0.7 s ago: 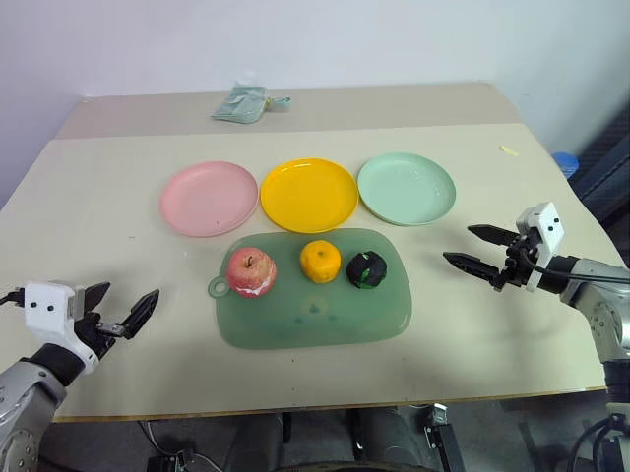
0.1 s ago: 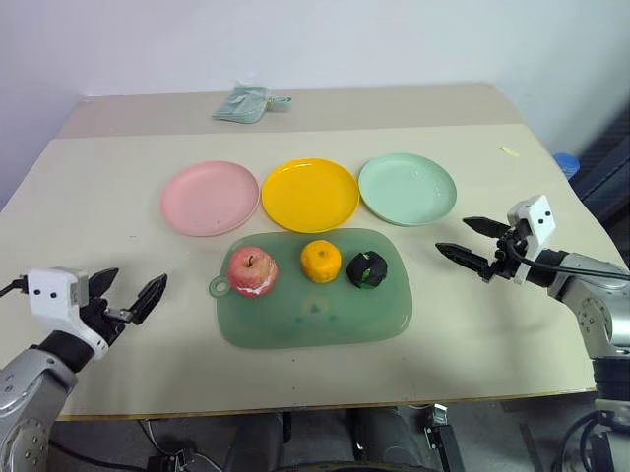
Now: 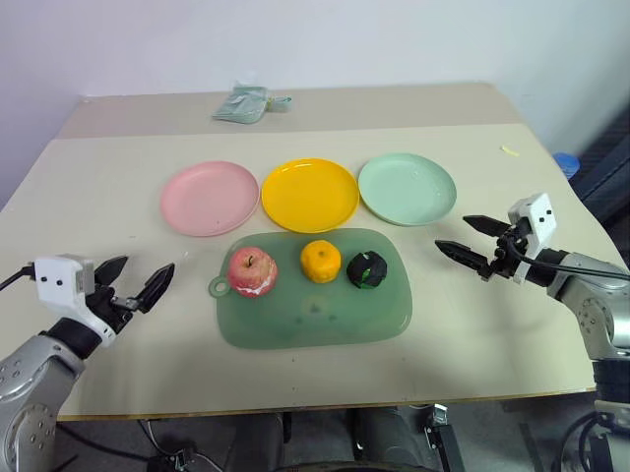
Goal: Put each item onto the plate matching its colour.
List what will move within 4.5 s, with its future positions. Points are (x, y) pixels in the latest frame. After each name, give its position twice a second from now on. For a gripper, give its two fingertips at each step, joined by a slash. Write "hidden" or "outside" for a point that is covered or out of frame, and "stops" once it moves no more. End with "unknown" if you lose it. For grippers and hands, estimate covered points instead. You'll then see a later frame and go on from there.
red apple: (252, 272) (251, 265) (249, 257) (203, 206) (192, 199) stops
yellow-orange mandarin: (320, 261) (320, 261) (320, 261) (320, 261) (320, 261) (314, 250) (305, 223) (289, 188) (281, 176) (286, 172)
dark green round fruit: (366, 269) (366, 269) (366, 269) (366, 269) (366, 269) (366, 269) (366, 269) (364, 269) (366, 238) (397, 197)
left gripper: (127, 257)/(174, 264) (175, 247)/(214, 262) (224, 237)/(254, 260) (188, 192)/(219, 204) (156, 177)/(197, 193) (188, 229)/(223, 258) (225, 270)/(254, 308) (250, 277)/(276, 318) (267, 284)/(289, 328) (255, 269)/(282, 310)
right gripper: (463, 217)/(435, 242) (440, 232)/(415, 263) (418, 248)/(395, 285) (405, 240)/(381, 278) (341, 233)/(320, 274) (320, 227)/(298, 260) (314, 204)/(293, 223) (334, 205)/(316, 226) (370, 221)/(353, 248) (400, 180)/(380, 188)

